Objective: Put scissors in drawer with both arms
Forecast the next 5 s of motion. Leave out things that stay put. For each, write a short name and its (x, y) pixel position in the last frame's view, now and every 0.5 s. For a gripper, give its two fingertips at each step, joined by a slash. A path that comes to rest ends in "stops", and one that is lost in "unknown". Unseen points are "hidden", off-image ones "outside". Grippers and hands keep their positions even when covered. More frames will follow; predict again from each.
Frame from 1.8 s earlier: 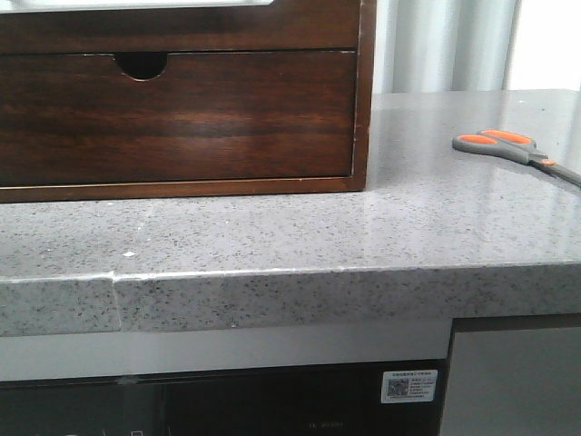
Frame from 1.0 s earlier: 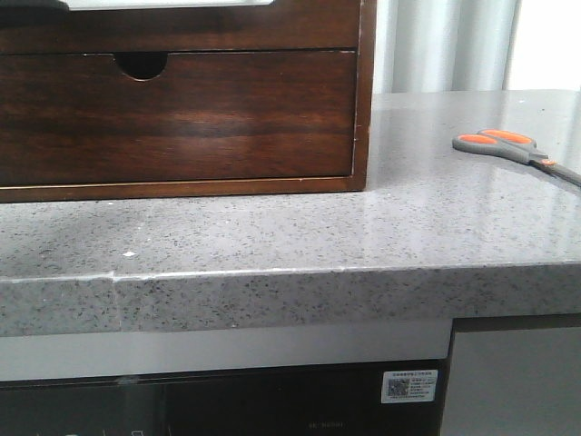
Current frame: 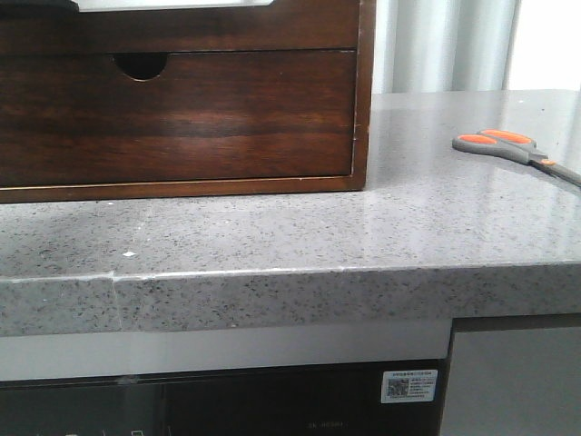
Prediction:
gray and orange scissors: (516, 154) (516, 154) (516, 154) (516, 154) (516, 154) (516, 154) (516, 154) (516, 154) (514, 153) (511, 118) hidden
wooden drawer with white handle: (177, 25) (182, 27) (186, 39) (190, 38) stops
left gripper: (77, 9)/(71, 0) (31, 7)/(27, 0) outside outside outside outside outside outside outside outside outside
right gripper: outside outside outside outside outside outside outside (511, 154)/(554, 152) (514, 162)/(548, 158) (518, 131)/(544, 128) outside

